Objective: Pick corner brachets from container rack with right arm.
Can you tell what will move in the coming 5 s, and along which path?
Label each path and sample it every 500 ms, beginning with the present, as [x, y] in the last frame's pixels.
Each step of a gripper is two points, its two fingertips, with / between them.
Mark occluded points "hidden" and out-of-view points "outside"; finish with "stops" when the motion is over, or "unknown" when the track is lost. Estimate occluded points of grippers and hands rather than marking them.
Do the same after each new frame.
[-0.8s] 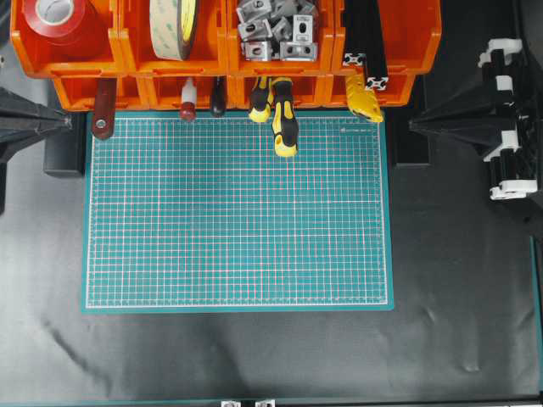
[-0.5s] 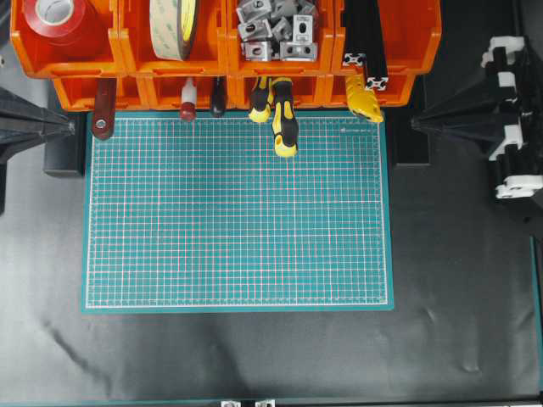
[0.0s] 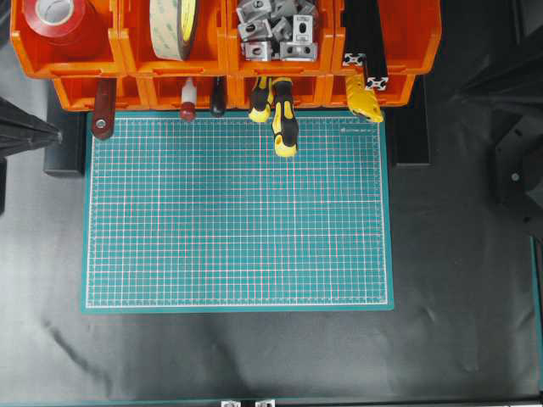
robot's left gripper: [73, 134]/[72, 141] [73, 135]/[72, 142] [70, 135]/[70, 141] [60, 130]/[59, 137] [61, 133]/[60, 140] [61, 133]/[60, 140] [61, 134]/[60, 141] [61, 135]/[60, 142] stops
robot's right gripper: [482, 90]/[481, 79] [452, 15]/[453, 2] outside outside [252, 12]/outside [240, 24]/outside [236, 23]/outside [245, 31]/outside [243, 17]/outside [241, 16]/outside [237, 12]/outside

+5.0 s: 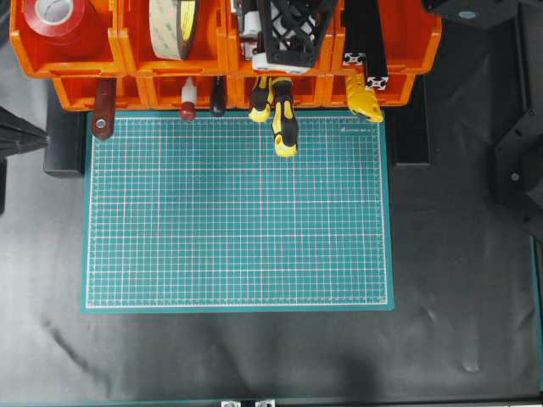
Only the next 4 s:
metal corner bracket: hidden hidden hidden [357, 79] [354, 181] hidden hidden hidden hidden
robot's left gripper: [62, 139]/[61, 146] [61, 138]/[60, 145] [46, 136]/[45, 142] [42, 137]/[41, 144] stops
robot's right gripper: [237, 12]/outside [239, 14]/outside [275, 38]/outside [354, 90]/[359, 47] [362, 208]/[364, 173] [295, 267]/[295, 237] [256, 257]/[257, 231] [250, 263]/[252, 221] [250, 273]/[252, 210]

